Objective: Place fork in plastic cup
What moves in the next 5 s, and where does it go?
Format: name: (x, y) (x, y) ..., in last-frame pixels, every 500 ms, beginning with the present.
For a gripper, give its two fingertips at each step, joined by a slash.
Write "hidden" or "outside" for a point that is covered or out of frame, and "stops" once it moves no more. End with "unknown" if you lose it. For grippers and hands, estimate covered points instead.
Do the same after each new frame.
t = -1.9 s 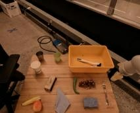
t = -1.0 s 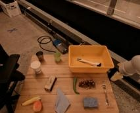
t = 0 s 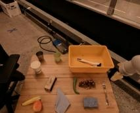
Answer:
metal fork: (105, 93) (105, 93) (105, 93) (105, 93) (105, 93) (105, 93) (105, 93) (105, 93) (105, 93) (106, 94) (103, 97)
robot's right gripper: (112, 79)/(118, 65) (112, 79)/(118, 65) (108, 82)/(112, 68) (109, 87)/(111, 73) (108, 87)/(109, 73) (105, 89)/(106, 75) (104, 90)/(104, 77) (104, 91)/(104, 78) (103, 92)/(103, 80) (103, 88)/(102, 83) (103, 86)/(103, 86)

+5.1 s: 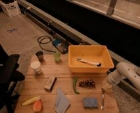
metal fork: (103, 98) (103, 98) (104, 92) (106, 83) (108, 75) (98, 66) (87, 56) (80, 51) (79, 51) (73, 47) (67, 44)
robot's right gripper: (103, 86)/(103, 86) (103, 86)/(103, 85) (106, 80)/(106, 79) (110, 72)/(110, 71) (111, 67)/(111, 66) (103, 57)/(103, 56) (89, 46)/(89, 45) (84, 42)/(84, 41) (84, 42)/(84, 41) (74, 37)/(75, 36) (68, 36)/(69, 35)

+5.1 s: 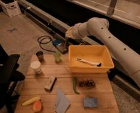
metal fork: (66, 43) (59, 46) (59, 49) (58, 50) (58, 52) (58, 52) (58, 52) (58, 52) (58, 53) (58, 54) (58, 55)
robot's right gripper: (67, 36)/(67, 35) (62, 38)/(62, 37) (61, 40)/(62, 39) (61, 40)/(62, 40) (61, 43)/(61, 42) (60, 44)/(60, 43) (60, 43)/(61, 42) (61, 43)/(61, 42) (62, 45)/(62, 44) (62, 48)/(62, 47) (62, 50)/(62, 49)

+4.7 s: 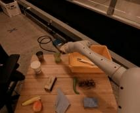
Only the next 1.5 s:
metal fork: (58, 55) (57, 56) (56, 57) (56, 58)
green plastic cup: (57, 57) (55, 57) (53, 58) (52, 59)
robot's right gripper: (62, 48)/(62, 48) (61, 50)/(62, 50) (60, 54)/(62, 49) (59, 56)/(64, 45)

